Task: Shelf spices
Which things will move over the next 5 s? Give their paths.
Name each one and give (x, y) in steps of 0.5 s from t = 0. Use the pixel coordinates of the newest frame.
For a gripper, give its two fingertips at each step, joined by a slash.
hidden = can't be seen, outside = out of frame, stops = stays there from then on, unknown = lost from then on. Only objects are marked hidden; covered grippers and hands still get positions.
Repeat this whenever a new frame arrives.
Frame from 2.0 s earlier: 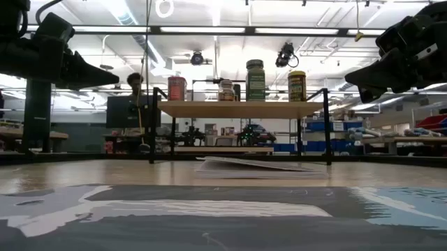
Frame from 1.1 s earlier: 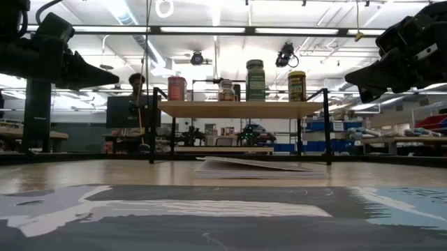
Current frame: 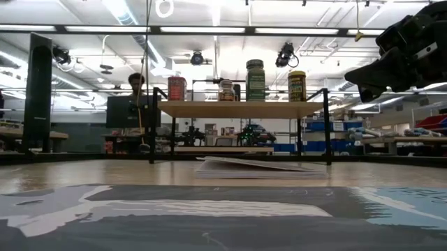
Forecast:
robot's left gripper: outside outside (180, 27)/(194, 17) (183, 58)/(200, 54) (186, 40)/(206, 31) (173, 42)/(196, 30) (168, 68)/(193, 64) (167, 77)/(193, 75) (170, 84)/(196, 82) (168, 92)/(194, 91) (171, 93)/(196, 91)
robot's right gripper: (345, 79)/(345, 79) (345, 79)/(345, 79) (341, 37)/(341, 38) outside (306, 11)/(306, 12) (302, 10)/(302, 10) (303, 4)/(303, 4) stops

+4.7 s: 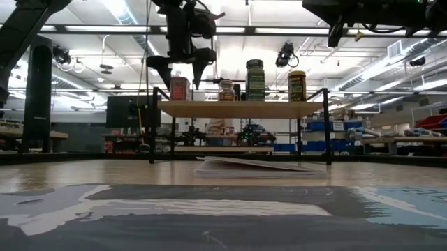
red smoked paprika tin: (180, 89) (183, 89) (186, 78) (186, 49) (166, 39) (117, 105) (101, 130) (96, 141) stops
robot's left gripper: (171, 93)/(197, 90) (175, 93)/(192, 91) (181, 88)/(193, 87) (179, 47)/(189, 41) (157, 40)/(156, 35) (116, 100)/(108, 103) (96, 124)/(85, 127) (89, 137)/(76, 142) (97, 115)/(84, 121) (151, 38)/(154, 30) (179, 27)/(189, 18)
robot's right gripper: (303, 4)/(303, 4) (303, 4)/(303, 4) (303, 4)/(303, 5) (303, 3)/(303, 4) (303, 3)/(303, 4) (303, 3)/(303, 3) (304, 2)/(303, 3) (303, 2)/(303, 3) (301, 6)/(300, 8) (301, 2)/(299, 10) outside

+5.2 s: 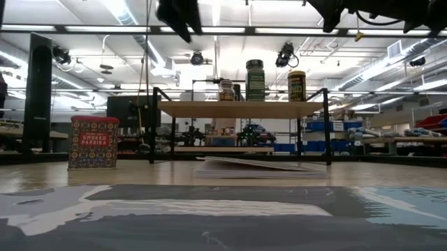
small glass saffron jar: (226, 91) (226, 91) (226, 91) (226, 91) (226, 91) (227, 91) (226, 91) (219, 68) (203, 39) (175, 68) (144, 111)
robot's left gripper: (193, 44)/(203, 37) (210, 56)/(224, 50) (220, 71)/(234, 66) (219, 84)/(234, 81) (221, 92)/(236, 88) (224, 93)/(234, 91) (226, 93)/(233, 91) (220, 69)/(226, 67) (202, 37)/(206, 32) (195, 39)/(199, 31) (152, 99)/(155, 98)

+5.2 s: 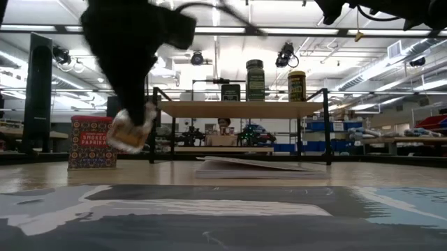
small glass saffron jar: (132, 128) (124, 149) (131, 151) (135, 151) stops
robot's left gripper: (137, 122)/(138, 125) (131, 148)/(132, 153) (142, 129)/(148, 133) (148, 74)/(157, 76) (188, 25)/(201, 26) (193, 22)/(204, 28) (207, 36)/(221, 36) (214, 43)/(223, 42) (224, 74)/(230, 74) (227, 77)/(234, 78) (230, 85)/(236, 85)

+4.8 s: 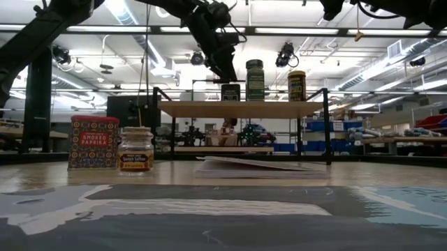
dark green black pepper tin: (230, 95) (230, 95) (232, 95) (230, 90) (218, 58) (203, 20) (198, 32) (197, 75) (184, 101) (172, 127) (169, 143)
robot's left gripper: (230, 83)/(236, 83) (230, 93)/(237, 93) (231, 95)/(234, 95) (231, 90)/(233, 89) (217, 57)/(219, 55) (204, 17)/(205, 12) (201, 27)/(202, 24) (199, 68)/(200, 67) (184, 98)/(185, 98) (161, 125)/(162, 125) (170, 129)/(172, 130)

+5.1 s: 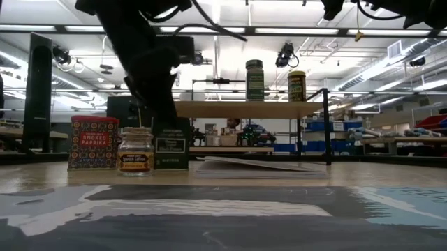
tall green spice bottle: (256, 81) (256, 81) (256, 81) (256, 81) (257, 80) (259, 80) (261, 79) (275, 36) (272, 68) (295, 79) (328, 108)
robot's left gripper: (173, 126)/(176, 126) (202, 75)/(211, 67) (222, 42)/(237, 37) (235, 65)/(252, 58) (247, 75)/(265, 68) (257, 74)/(271, 69) (266, 66)/(275, 61) (281, 17)/(292, 8) (278, 51)/(291, 41) (300, 58)/(314, 47) (340, 79)/(356, 72)

